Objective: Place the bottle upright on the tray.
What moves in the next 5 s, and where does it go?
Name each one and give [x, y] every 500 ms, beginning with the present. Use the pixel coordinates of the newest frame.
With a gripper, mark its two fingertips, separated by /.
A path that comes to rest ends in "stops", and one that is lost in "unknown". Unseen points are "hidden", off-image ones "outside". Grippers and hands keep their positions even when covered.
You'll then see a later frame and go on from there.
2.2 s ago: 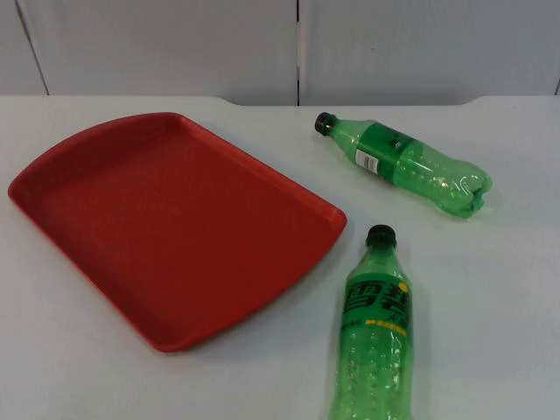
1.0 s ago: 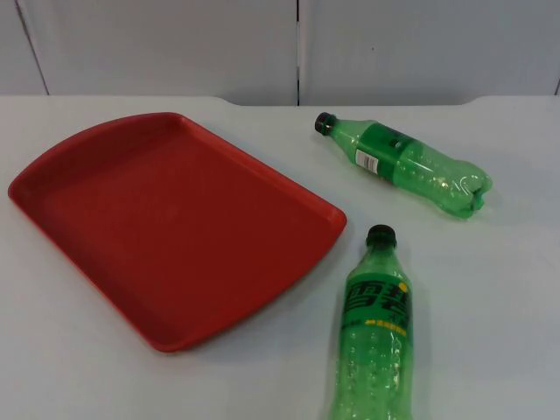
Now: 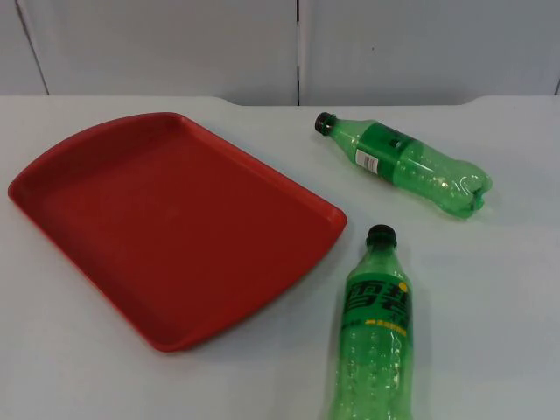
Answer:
robot's left gripper: outside outside outside outside [99, 72]/[213, 75] [198, 144]/[308, 152] [271, 191]/[381, 205] [321, 243]/[426, 259] [336, 265]/[437, 272] [335, 285]/[429, 294] [332, 308]/[420, 320]

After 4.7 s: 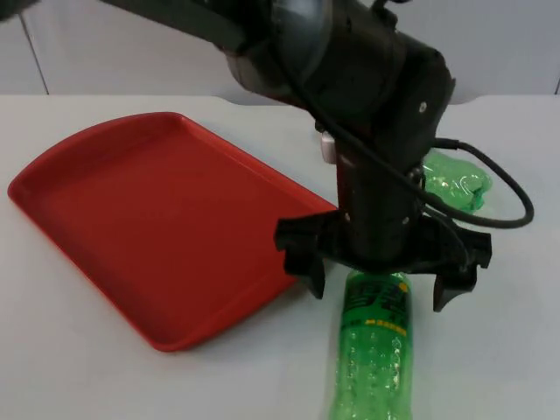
green plastic soda bottle: [374, 343] [374, 343] [374, 343] [378, 339] [385, 271] [354, 87] [279, 8] [194, 4] [121, 3] [103, 1] [81, 6]
robot's left gripper: [337, 291]/[430, 299] [333, 312]/[421, 324] [348, 307]/[425, 316] [358, 309]/[412, 316] [366, 195]/[425, 204] outside outside outside outside outside outside

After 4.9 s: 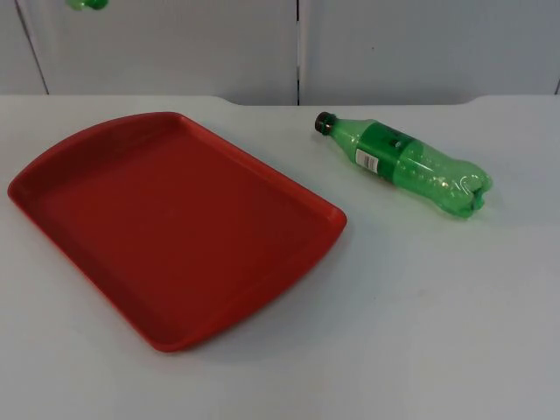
green plastic soda bottle: [87, 2] [56, 22] [90, 105] [94, 112] [98, 118] [101, 120] [100, 120] [106, 119] stops
robot's left gripper: outside outside [50, 69]/[96, 70] [67, 89]/[111, 93] [65, 90]/[111, 95] [50, 100]/[109, 107] [34, 109]/[108, 117] [45, 99]/[120, 110] [31, 93]/[112, 108] [40, 43]/[129, 57] outside

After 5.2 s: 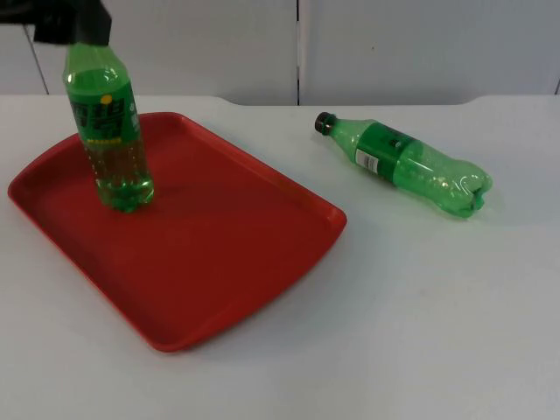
robot's left gripper: outside/[81, 19] outside/[17, 36] outside outside stops

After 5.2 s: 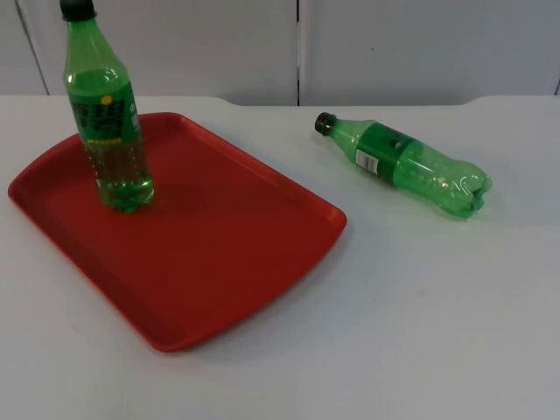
green plastic soda bottle: [408, 164] [408, 164] [408, 164] [408, 164] [408, 164] [408, 164] [408, 164] [407, 165] [405, 167] [411, 118] [424, 19]
robot's right gripper: outside outside outside outside [381, 51]/[433, 29] [344, 128]/[390, 107] [347, 146]/[391, 123] [346, 169]/[387, 140] [360, 163]/[389, 143] [364, 132]/[388, 117] outside

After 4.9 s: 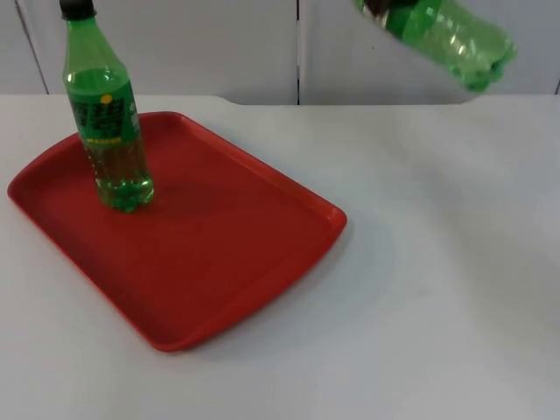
green plastic soda bottle: [424, 19] hidden hidden hidden [506, 13] [409, 39] [304, 70] [207, 81] [150, 125] [142, 141] [136, 154]
robot's right gripper: outside outside outside outside outside outside [272, 44]/[315, 18] [172, 67]/[211, 43] [122, 120]/[155, 97] [112, 145]/[143, 121] [108, 156]/[137, 130]

